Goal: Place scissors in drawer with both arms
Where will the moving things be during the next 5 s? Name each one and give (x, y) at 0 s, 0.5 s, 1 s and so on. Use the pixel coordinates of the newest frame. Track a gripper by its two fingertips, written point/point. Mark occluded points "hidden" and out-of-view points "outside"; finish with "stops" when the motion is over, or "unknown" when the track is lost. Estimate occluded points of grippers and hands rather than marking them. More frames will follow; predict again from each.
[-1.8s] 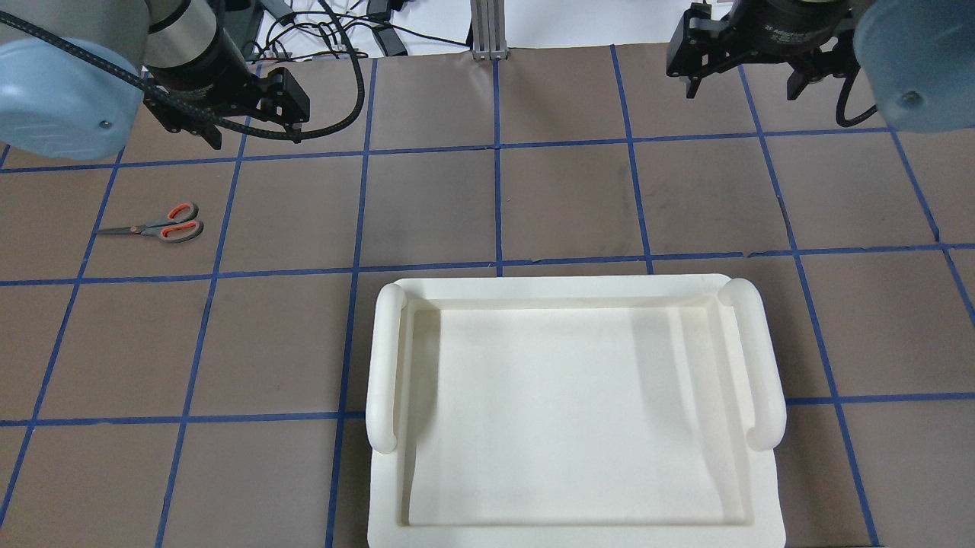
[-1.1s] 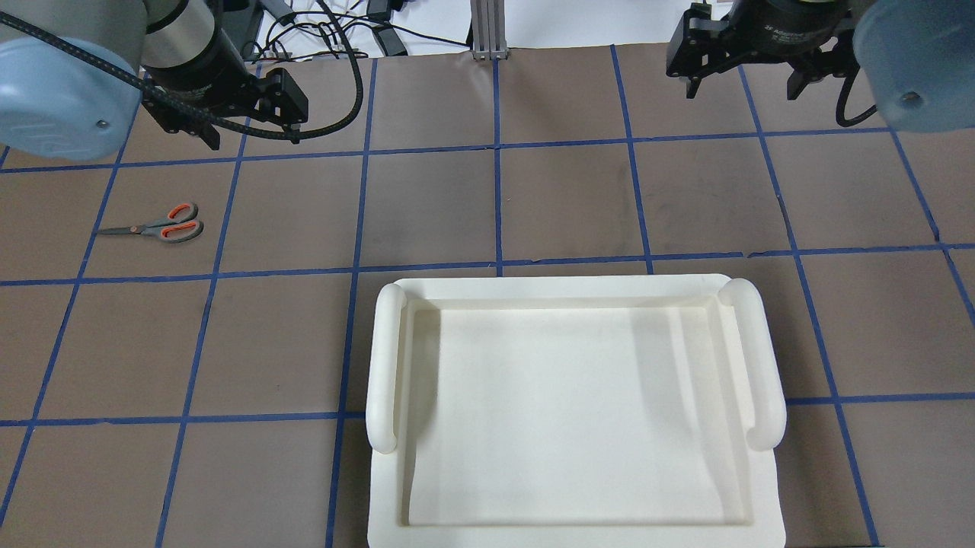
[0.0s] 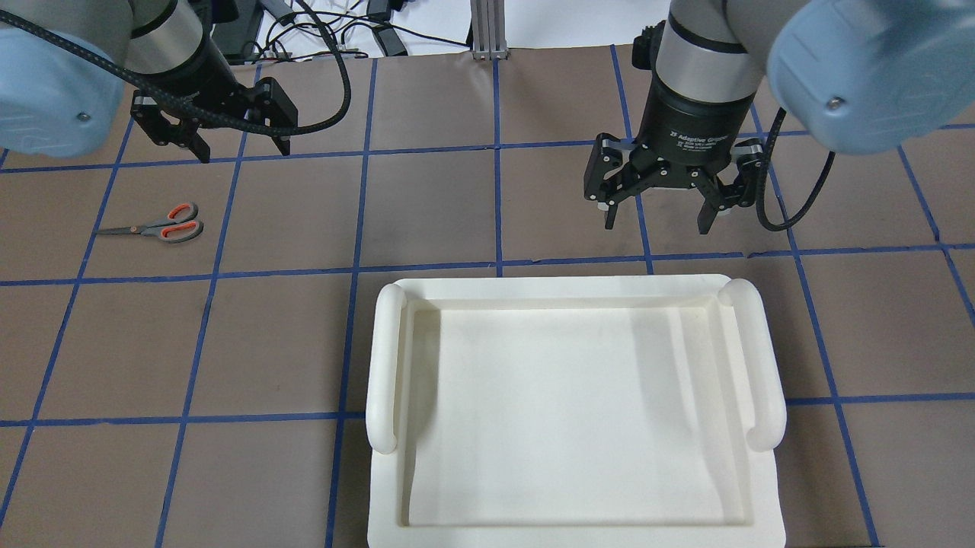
robot's left gripper: (212, 157)/(284, 149) (212, 158)/(285, 151) (212, 158)/(285, 151) (212, 157)/(284, 150) (211, 156)/(284, 149) (212, 157)/(285, 149) (208, 153)/(280, 152) (159, 145)/(217, 167) (128, 147)/(157, 190) (137, 137)/(147, 186) (130, 142)/(131, 191)
robot's right gripper: (610, 220)/(696, 227) (584, 207)/(665, 209) (567, 214)/(631, 191) (566, 230)/(596, 188) (554, 258)/(561, 214) (546, 289)/(535, 246) (537, 305)/(527, 262) (540, 313)/(529, 271) (538, 306)/(527, 264) (539, 304)/(527, 264) (540, 286)/(528, 246)

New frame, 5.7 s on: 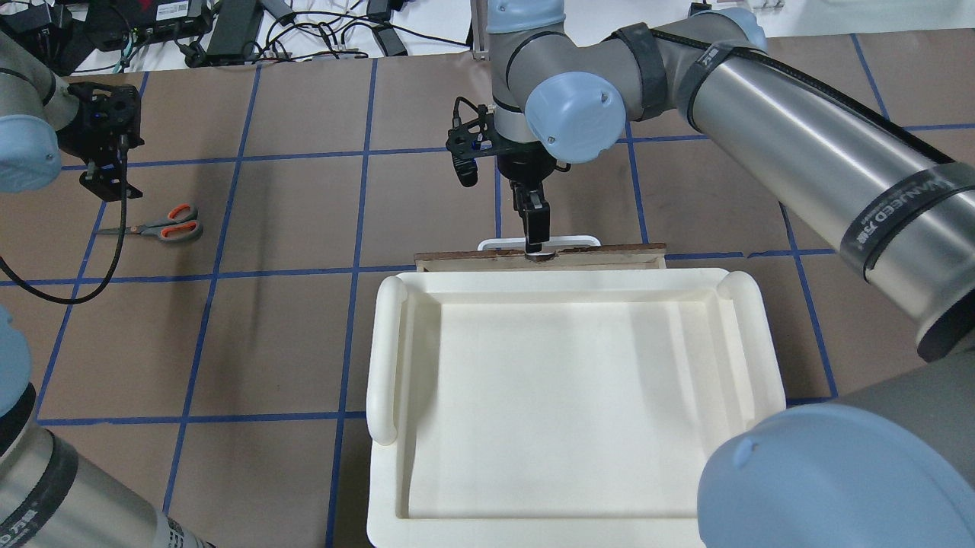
wooden drawer with white handle: (544, 309) (545, 292) (546, 276) (547, 265) (548, 255) stops
robot's left gripper: (138, 144)/(137, 192) (139, 144)/(138, 192) (131, 165)/(126, 211) (132, 184)/(127, 228) (144, 193)/(138, 234) (153, 199)/(147, 240) (159, 204)/(153, 240) (159, 210)/(155, 236) (159, 216)/(156, 234) stops
robot's right gripper: (534, 249)/(523, 210) (539, 233)/(527, 195) (540, 217)/(527, 181) (540, 205)/(526, 169) (543, 193)/(531, 156) (540, 189)/(527, 151) (536, 188)/(524, 150) (537, 183)/(524, 144) (557, 165)/(546, 122) (616, 171)/(616, 117) (657, 201)/(691, 147)

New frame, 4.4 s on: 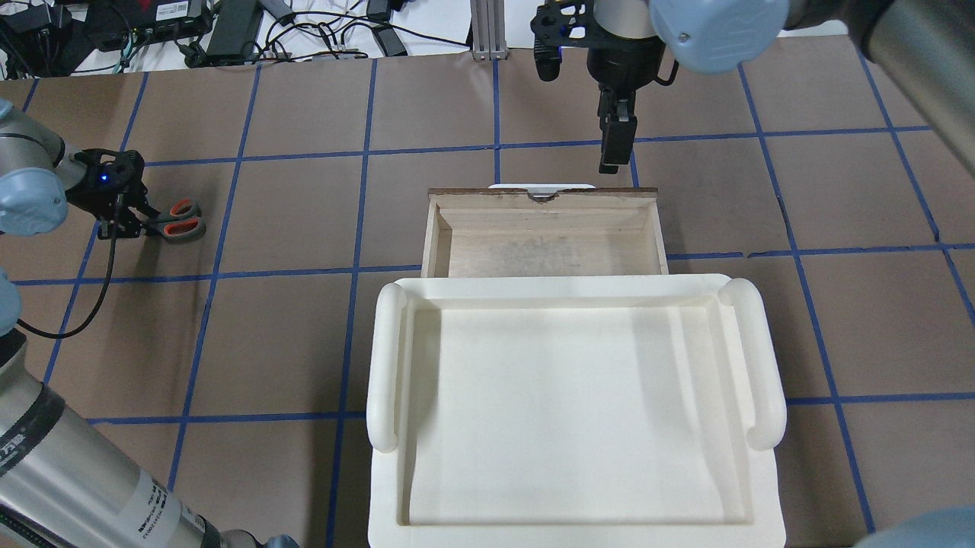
scissors with orange and grey handles: (163, 224) (163, 222) (150, 208) (205, 180) (281, 149) (375, 142) (456, 169) (510, 206) (527, 232) (546, 254) (548, 263)
robot's left gripper: (158, 216)/(155, 233) (156, 214)/(153, 229) (146, 204)/(143, 219) (158, 174)/(154, 190) (250, 136)/(249, 154) (364, 142)/(367, 160) (446, 166)/(452, 183) (498, 205)/(506, 222) (514, 230)/(523, 247) (529, 253)/(537, 270) (531, 264)/(539, 282)
robot's right gripper: (606, 168)/(606, 116) (656, 200)/(684, 144) (679, 195)/(754, 154) (669, 178)/(755, 152) (656, 170)/(744, 158) (659, 174)/(748, 162) (661, 181)/(750, 170) (657, 184)/(749, 181) stops

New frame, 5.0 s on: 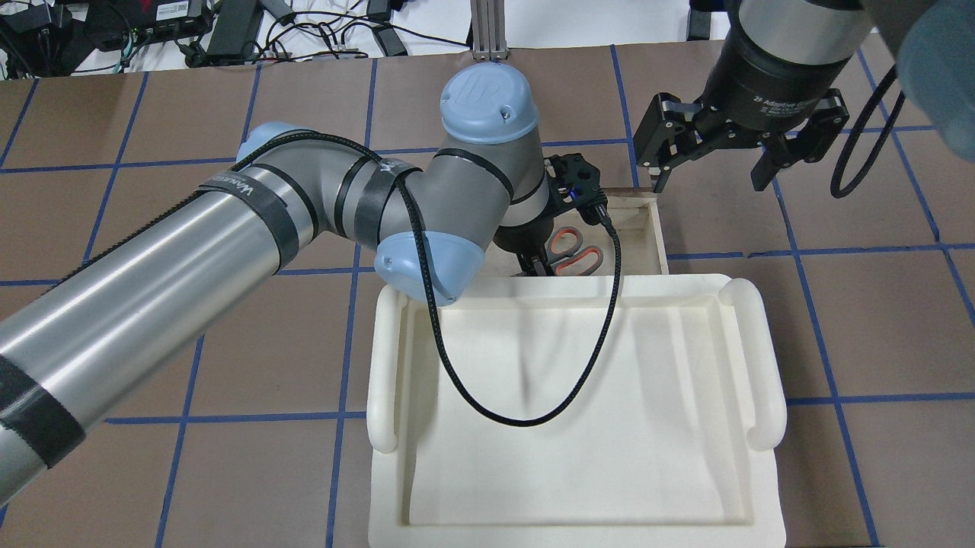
robot's left gripper: (531, 264)/(539, 282) (525, 225)/(549, 276) (435, 134)/(471, 186) (240, 90)/(296, 122) (149, 124)/(226, 136) (145, 136)/(224, 135) (139, 145)/(217, 137) (150, 147)/(228, 134) (174, 145)/(253, 131) (185, 145)/(264, 132) (187, 146)/(265, 132)

